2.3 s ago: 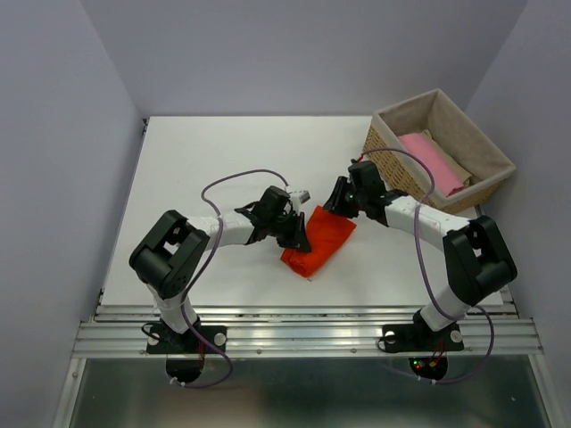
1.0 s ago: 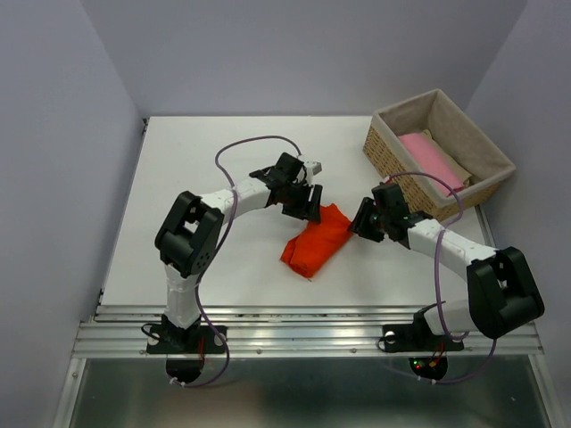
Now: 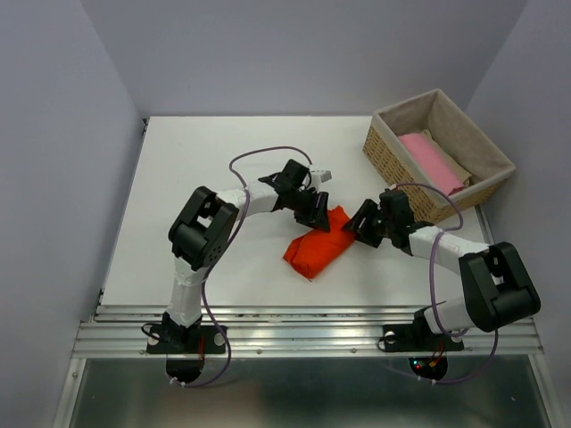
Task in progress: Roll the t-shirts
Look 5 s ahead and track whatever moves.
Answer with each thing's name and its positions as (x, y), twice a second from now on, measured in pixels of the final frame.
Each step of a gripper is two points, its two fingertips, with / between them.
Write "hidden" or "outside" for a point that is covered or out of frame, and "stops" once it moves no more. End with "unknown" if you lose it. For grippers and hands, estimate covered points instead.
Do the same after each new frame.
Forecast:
robot's left gripper: (322, 229)/(330, 230) (334, 232)/(334, 232) (338, 235)/(338, 235) (338, 234)/(338, 234) (337, 235)/(337, 235) (325, 232)/(331, 232) (309, 220)/(316, 221) (305, 244)/(322, 248) (316, 259)/(322, 261) (315, 254)/(315, 254) (299, 247)/(299, 247)
robot's right gripper: (342, 228)/(354, 236) (337, 225)/(351, 235) (340, 223)/(357, 236) (340, 224)/(354, 238) (339, 228)/(342, 232) (345, 227)/(345, 228) (352, 224)/(368, 234) (336, 209)/(356, 213) (341, 217)/(344, 217) (342, 210)/(342, 210) (327, 207)/(327, 207)

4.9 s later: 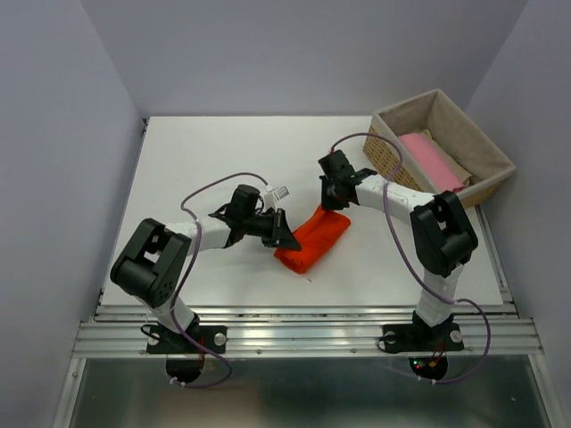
robot's left gripper: (300, 248)/(300, 248) (288, 251)/(296, 249) (289, 222)/(289, 222) (299, 249)/(299, 249) (288, 246)/(288, 246) (284, 233)/(284, 233) (284, 237)/(284, 237) (290, 236)/(290, 236) (287, 200)/(287, 200) (279, 200)/(279, 200) (277, 211)/(277, 211)
robot's right gripper: (329, 206)/(329, 206) (322, 205)/(335, 205) (333, 197)/(333, 197) (327, 209)/(327, 209) (337, 220)/(337, 220) (344, 219)/(344, 219) (340, 230)/(340, 230) (346, 243)/(346, 243) (354, 191)/(364, 194) (388, 128)/(420, 136) (381, 130)/(404, 129)

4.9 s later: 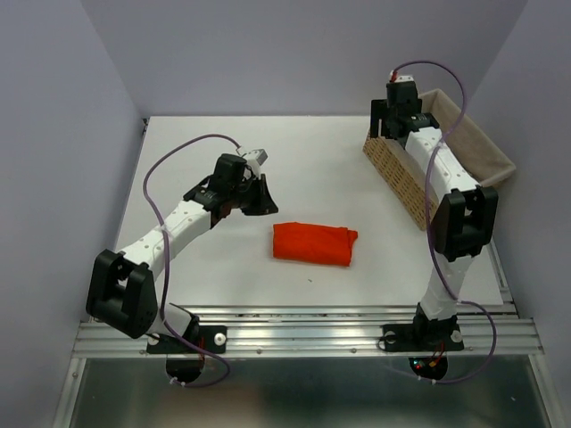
wicker basket with cloth lining: (437, 159) (433, 159) (407, 160) (407, 160) (407, 160) (407, 160) (406, 161) (393, 171) stops
pink rolled t-shirt: hidden (427, 165) hidden hidden hidden hidden (399, 167) (390, 177) stops
robot's left gripper: (277, 209)/(277, 209) (277, 212)/(277, 212) (273, 211)/(273, 211) (261, 215)/(261, 215) (258, 224)/(261, 223) (258, 224)/(261, 223) (257, 225)/(260, 224) (255, 226)/(262, 224) (254, 234)/(266, 230) stops
robot's right gripper: (382, 130)/(408, 130) (380, 132)/(385, 131) (337, 154)/(339, 152) (341, 160)/(363, 151) (348, 197)/(371, 196) (353, 117)/(383, 122) (324, 143)/(347, 145) (319, 170)/(343, 165) (359, 168)/(388, 170) (348, 239)/(372, 247) (333, 243)/(354, 251)

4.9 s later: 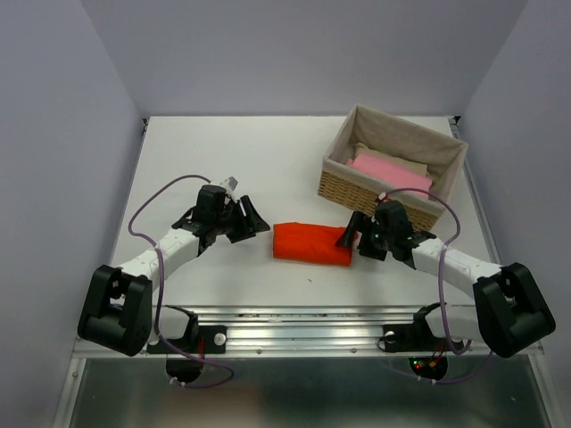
red rolled t-shirt: (313, 244) (307, 245) (305, 245) (305, 245) (307, 239) (313, 209) (347, 157) (383, 153) (385, 175) (380, 183) (374, 188)
wicker basket with cloth lining: (393, 171) (393, 171) (393, 171) (393, 171) (393, 171) (393, 171) (393, 171) (393, 171) (389, 174) (384, 179) (379, 181)
pink rolled t-shirt: (390, 177) (390, 177) (390, 177) (390, 177) (390, 177) (390, 177) hidden (390, 177) hidden hidden (375, 184)
beige rolled t-shirt: (393, 162) (393, 162) (393, 162) (393, 162) (393, 162) (393, 162) hidden hidden (390, 165) (385, 169) (379, 172)
robot's left gripper: (256, 233)/(269, 227) (256, 239)/(272, 232) (259, 246)/(274, 238) (274, 247)/(281, 243) (278, 241)/(278, 241) (283, 205)/(283, 205) (321, 148)/(321, 148) (360, 142)/(360, 142) (363, 170)/(364, 170) (355, 179)/(356, 179) (344, 187)/(345, 187)
robot's right gripper: (336, 243)/(357, 251) (332, 245)/(339, 248) (333, 247)/(334, 247) (332, 246)/(333, 246) (333, 238)/(334, 239) (340, 208)/(341, 208) (370, 157)/(371, 158) (417, 153)/(417, 153) (414, 187)/(415, 187) (412, 196)/(413, 197) (404, 201)/(405, 201)

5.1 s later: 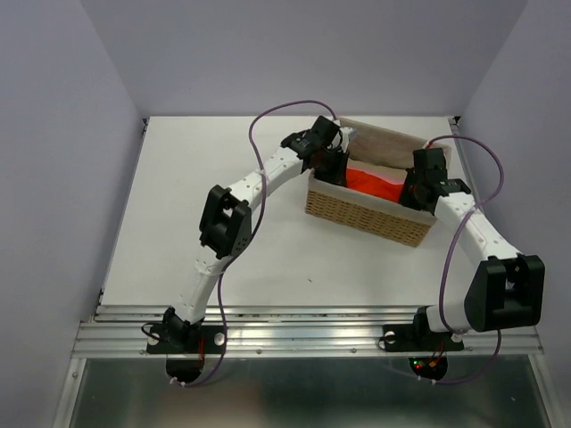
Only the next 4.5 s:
red rolled t-shirt: (373, 189) (367, 193) (368, 193) (367, 193) stops
wicker basket with cloth lining: (377, 182) (372, 185) (368, 187) (366, 187) stops
pink rolled t-shirt: (375, 184) (369, 187) (365, 189) stops
beige rolled t-shirt: (377, 172) (371, 176) (366, 177) (364, 177) stops
robot's left gripper: (343, 188)/(344, 188) (330, 192)/(342, 196) (326, 188)/(342, 194) (316, 153)/(335, 161) (314, 149)/(334, 156) (298, 121)/(320, 126) (292, 134)/(313, 137) (284, 149)/(304, 150) (285, 151)/(305, 151) (274, 149)/(295, 149)
robot's right gripper: (403, 201)/(404, 202) (392, 211)/(410, 216) (394, 186)/(422, 195) (400, 169)/(429, 179) (402, 166)/(433, 176) (412, 149)/(444, 160) (386, 165)/(396, 168) (365, 191)/(374, 193) (360, 194)/(376, 197) (389, 163)/(419, 174)

